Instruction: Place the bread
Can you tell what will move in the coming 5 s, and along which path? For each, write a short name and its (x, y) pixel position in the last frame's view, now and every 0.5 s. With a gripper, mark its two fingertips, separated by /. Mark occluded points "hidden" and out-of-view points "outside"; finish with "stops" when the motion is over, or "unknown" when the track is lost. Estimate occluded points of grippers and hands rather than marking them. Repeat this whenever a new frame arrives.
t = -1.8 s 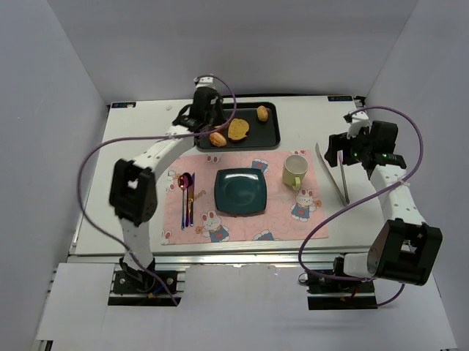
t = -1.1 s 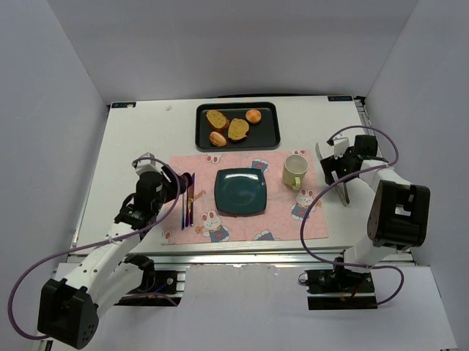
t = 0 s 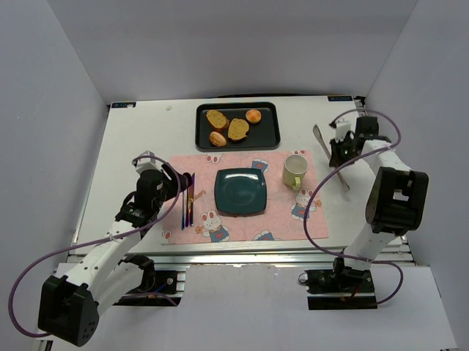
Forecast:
metal tongs: (331, 156) (284, 114) (277, 124) (273, 130) (269, 132) (263, 137) (265, 135) (271, 163) (277, 183) (280, 176) (260, 150)
yellow bread slice: (238, 129) (238, 129) (238, 129) (238, 129) (238, 129) (235, 129) (235, 127) (231, 161) (234, 184) (239, 193) (240, 193)
robot's left gripper: (171, 183)/(184, 177) (172, 180)/(184, 174) (172, 179)/(184, 172) (172, 178)/(185, 171) (173, 179)/(186, 172) (174, 177)/(186, 170) stops
robot's right gripper: (331, 164)/(332, 164) (286, 124)/(291, 119) (276, 130)/(281, 126) (268, 132)/(275, 133) (266, 134)/(272, 137) (261, 140)/(264, 142) (265, 136)/(266, 138) (275, 152)/(276, 153) (281, 197)/(283, 196) (281, 181)/(284, 178) (257, 155)/(262, 150)

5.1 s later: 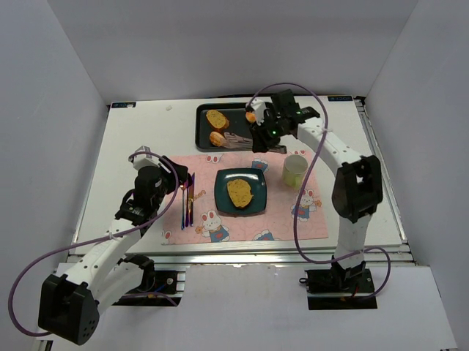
metal tongs: (253, 143) (249, 140) (246, 139) (243, 141) (243, 142) (246, 137) (248, 136) stops
robot's right gripper: (254, 151)/(259, 145) (250, 145)/(256, 139) (246, 144)/(253, 138) (245, 147)/(250, 143) (245, 147)/(247, 146) (245, 141)/(249, 137) (251, 141)/(255, 134) (255, 144)/(257, 135) (255, 143)/(257, 133) stops

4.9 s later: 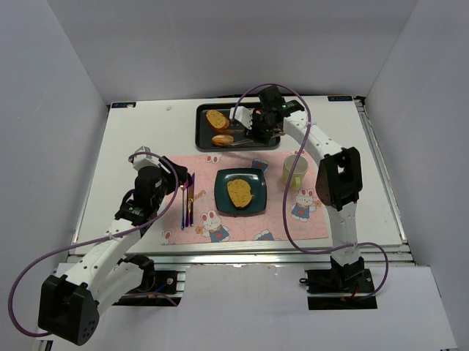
metal tongs: (252, 137) (250, 137) (249, 138) (246, 138) (261, 158) (283, 176) (286, 182) (286, 183) (282, 169) (339, 157) (340, 169)
oblong bread roll: (223, 140) (221, 140) (221, 140) (218, 138) (226, 156) (251, 167) (256, 175) (255, 178) stops
robot's left gripper: (173, 175)/(185, 168) (173, 175)/(185, 168) (174, 175)/(185, 168) (174, 175)/(185, 168) (173, 174)/(185, 167) (174, 173)/(185, 166) (174, 173)/(186, 166) (175, 173)/(186, 166) (180, 170)/(182, 169) (188, 173)/(195, 170) (196, 177)/(206, 173)
robot's right gripper: (255, 142)/(257, 131) (254, 143)/(255, 132) (254, 143)/(255, 135) (252, 141)/(253, 136) (269, 163)/(270, 158) (289, 183)/(292, 179) (286, 190)/(292, 183) (283, 191)/(290, 182) (289, 163)/(289, 163) (342, 168)/(343, 168) (331, 182)/(351, 182)

